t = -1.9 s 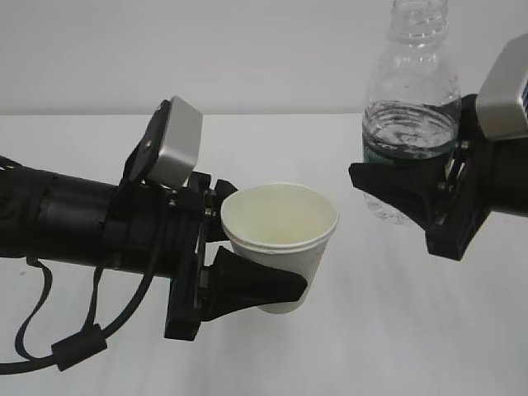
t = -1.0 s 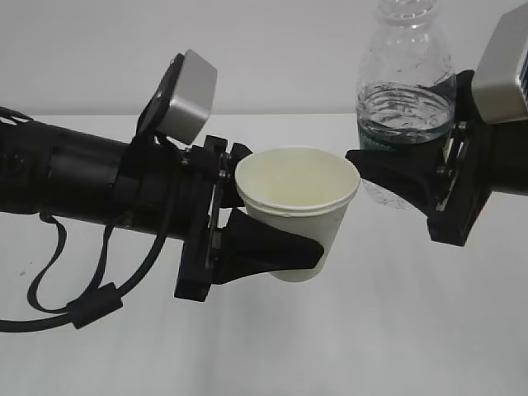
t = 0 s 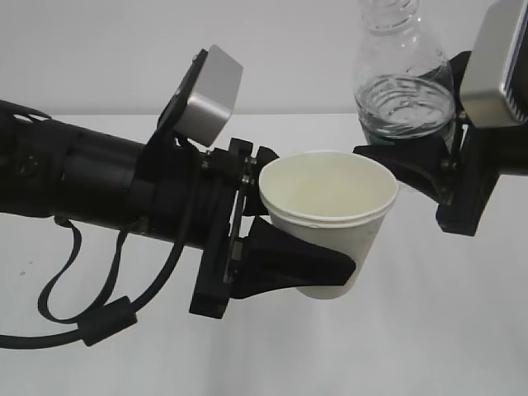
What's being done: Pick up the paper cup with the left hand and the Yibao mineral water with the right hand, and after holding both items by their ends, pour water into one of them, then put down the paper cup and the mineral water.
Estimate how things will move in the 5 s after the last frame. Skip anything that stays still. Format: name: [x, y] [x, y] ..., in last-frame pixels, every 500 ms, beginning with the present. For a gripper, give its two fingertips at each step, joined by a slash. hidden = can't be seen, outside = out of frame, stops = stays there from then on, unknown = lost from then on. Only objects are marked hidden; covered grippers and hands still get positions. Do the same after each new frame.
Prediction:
white paper cup: [328, 222] [328, 222] [328, 222] [328, 222] [326, 227] [325, 234] [326, 235] [326, 235] [326, 234] [328, 236] [331, 239]
clear plastic water bottle: [406, 94] [407, 90] [408, 89] [408, 97] [407, 106] [407, 115] [409, 120] [409, 114] [410, 109] [410, 102] [411, 94]
robot's left gripper: [341, 216]/[349, 264] [341, 216]/[349, 264] [341, 216]/[349, 263] [342, 216]/[349, 264] [341, 216]/[349, 264] [338, 229]/[343, 278] [343, 230]/[347, 280] [338, 226]/[344, 275] [338, 226]/[345, 274] [346, 235]/[353, 285] [346, 235]/[353, 285]
robot's right gripper: [364, 155]/[383, 106] [370, 147]/[388, 96] [375, 148]/[388, 93] [382, 150]/[391, 94] [386, 151]/[390, 93] [389, 151]/[388, 93] [394, 146]/[390, 90] [395, 122]/[391, 64] [396, 122]/[390, 65] [397, 110]/[389, 52] [396, 100]/[387, 42]

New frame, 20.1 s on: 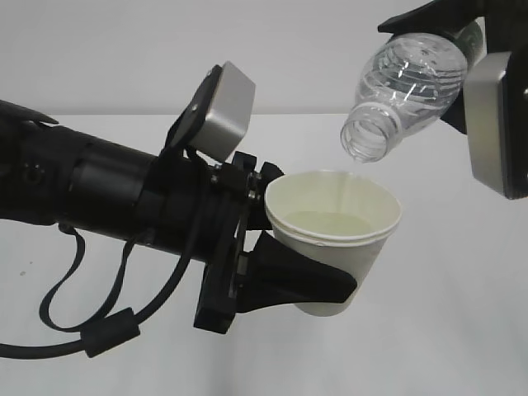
clear plastic water bottle: [413, 83] [413, 83] [413, 83] [414, 85] [414, 85] [414, 85] [414, 85] [413, 84] [412, 82] [411, 72] [411, 55]
robot's left gripper: [342, 234]/[350, 282] [342, 234]/[350, 281] [342, 234]/[350, 281] [342, 234]/[350, 281] [342, 234]/[350, 281] [342, 234]/[350, 281] [342, 234]/[350, 281] [344, 228]/[353, 274] stops

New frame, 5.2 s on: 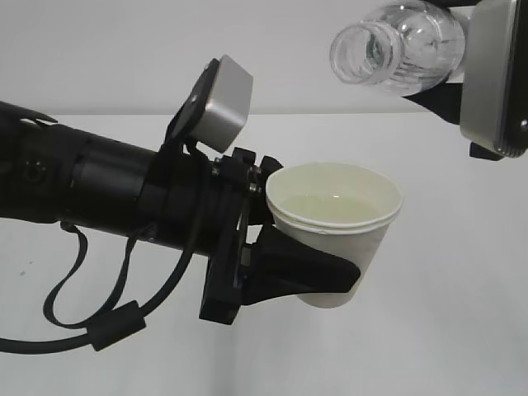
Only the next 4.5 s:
clear plastic water bottle: [412, 45] [415, 19] [418, 3] [421, 0] [426, 0] [432, 0] [437, 0] [443, 0] [449, 0] [455, 0]
robot's right gripper: [388, 79]/[391, 14] [385, 57]/outside [384, 48]/outside [388, 17]/outside outside outside outside outside outside outside

